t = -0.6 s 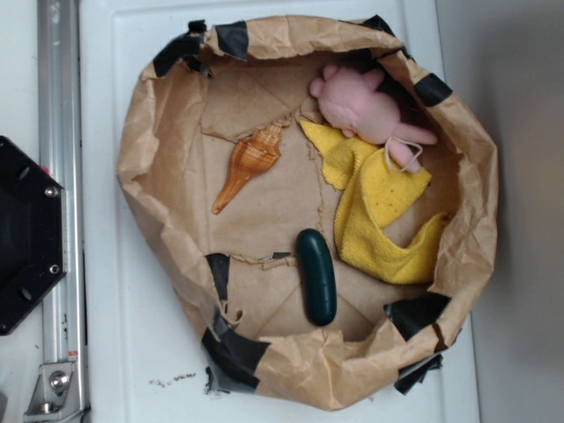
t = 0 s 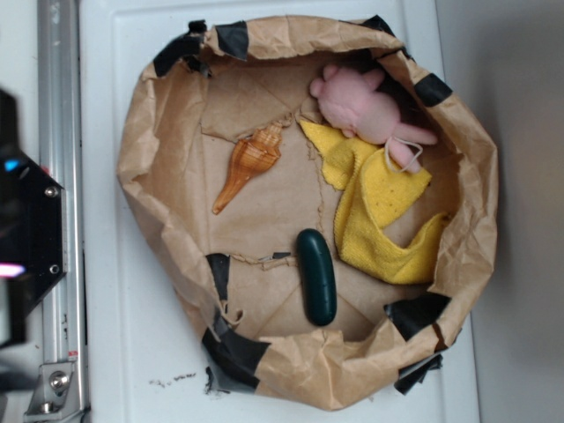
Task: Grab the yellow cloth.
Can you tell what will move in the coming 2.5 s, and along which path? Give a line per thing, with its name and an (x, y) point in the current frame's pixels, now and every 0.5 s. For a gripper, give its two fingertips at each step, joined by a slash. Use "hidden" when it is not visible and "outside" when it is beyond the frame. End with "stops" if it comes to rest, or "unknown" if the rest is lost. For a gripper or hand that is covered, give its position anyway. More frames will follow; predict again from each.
yellow cloth: (377, 208) (377, 208) (377, 208) (377, 205) (363, 198) (350, 192)
dark green toy cucumber: (317, 277) (317, 277) (317, 277) (312, 278) (294, 276) (278, 274)
black robot gripper: outside (207, 229)/(211, 132) (348, 260)/(352, 159) (379, 261)/(385, 177) (351, 229)/(357, 176) (328, 198)/(333, 172)

